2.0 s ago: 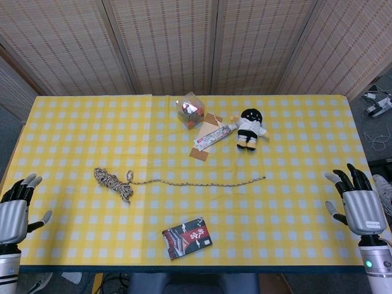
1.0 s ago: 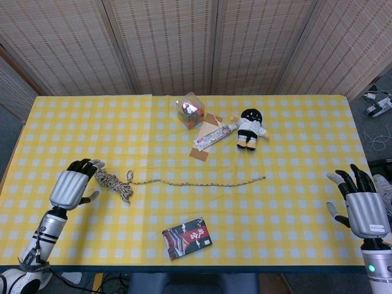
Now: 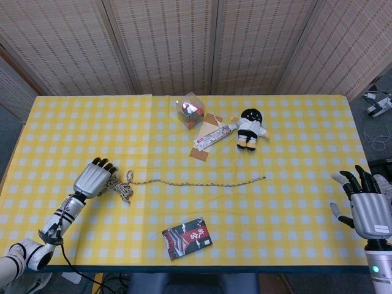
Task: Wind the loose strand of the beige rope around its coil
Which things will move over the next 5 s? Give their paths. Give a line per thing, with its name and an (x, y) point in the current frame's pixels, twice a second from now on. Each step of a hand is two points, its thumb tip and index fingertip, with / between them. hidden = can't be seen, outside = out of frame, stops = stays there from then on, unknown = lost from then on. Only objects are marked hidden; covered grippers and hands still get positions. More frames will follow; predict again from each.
beige rope: (136, 183) (136, 183) (137, 182) (132, 181) (124, 181) (124, 183) stops
left robot hand: (108, 188)/(118, 170) (112, 189)/(119, 173) (109, 187)/(116, 175) (102, 187)/(106, 176) (92, 190)/(92, 178) (92, 193)/(92, 180) (91, 195)/(91, 181) (92, 196)/(92, 182) (92, 196)/(92, 183) (92, 197)/(91, 184) (91, 194)/(90, 181)
right robot hand: (331, 203)/(331, 175) (333, 204)/(334, 175) (333, 204)/(335, 175) (315, 201)/(314, 176) (272, 195)/(265, 179) (237, 190)/(229, 178) (221, 188)/(216, 179) (215, 187)/(211, 180) stops

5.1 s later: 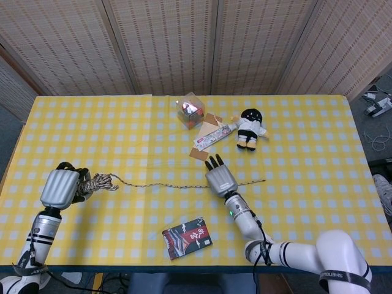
beige rope: (121, 184) (122, 171) (141, 164) (155, 167) (166, 172) (170, 175) (161, 169) (152, 162) (143, 154) (133, 146) (132, 144)
left robot hand: (91, 194)/(89, 180) (101, 175)/(99, 162) (124, 168)/(123, 154) (148, 173)/(148, 159) (161, 181)/(160, 166) (163, 186)/(164, 168) (152, 185)/(154, 165) (142, 177)/(143, 157) (132, 167)/(131, 148) (121, 156)/(119, 137) (121, 153)/(118, 137)
right robot hand: (213, 187)/(209, 183) (204, 190)/(198, 183) (183, 190)/(176, 184) (163, 170)/(156, 164) (164, 154)/(158, 147) (179, 145)/(173, 137) (200, 146)/(195, 136) (210, 157)/(206, 148) (212, 170)/(208, 162) (197, 178)/(192, 171) (168, 177)/(162, 169)

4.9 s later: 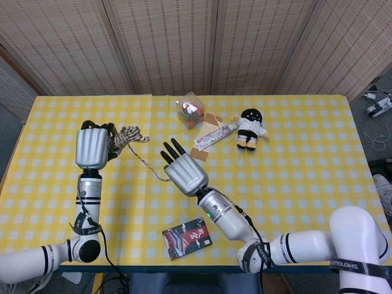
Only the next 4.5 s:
beige rope: (131, 143) (136, 149) (144, 157) (154, 166) (159, 170) (156, 168) (147, 161) (140, 158) (132, 157) (123, 155)
left robot hand: (119, 153)/(116, 136) (126, 159)/(124, 143) (134, 169)/(136, 154) (145, 177)/(146, 162) (152, 183)/(154, 166) (151, 182)/(152, 164) (143, 175)/(142, 157) (136, 172)/(135, 152) (127, 170)/(126, 150) (118, 168)/(116, 149)
right robot hand: (171, 179)/(165, 170) (157, 170)/(150, 161) (153, 158)/(147, 150) (156, 150)/(150, 142) (163, 148)/(157, 140) (175, 149)/(169, 140) (185, 154)/(180, 145) (194, 160)/(183, 140) (227, 161)/(215, 124) (280, 181)/(275, 142)

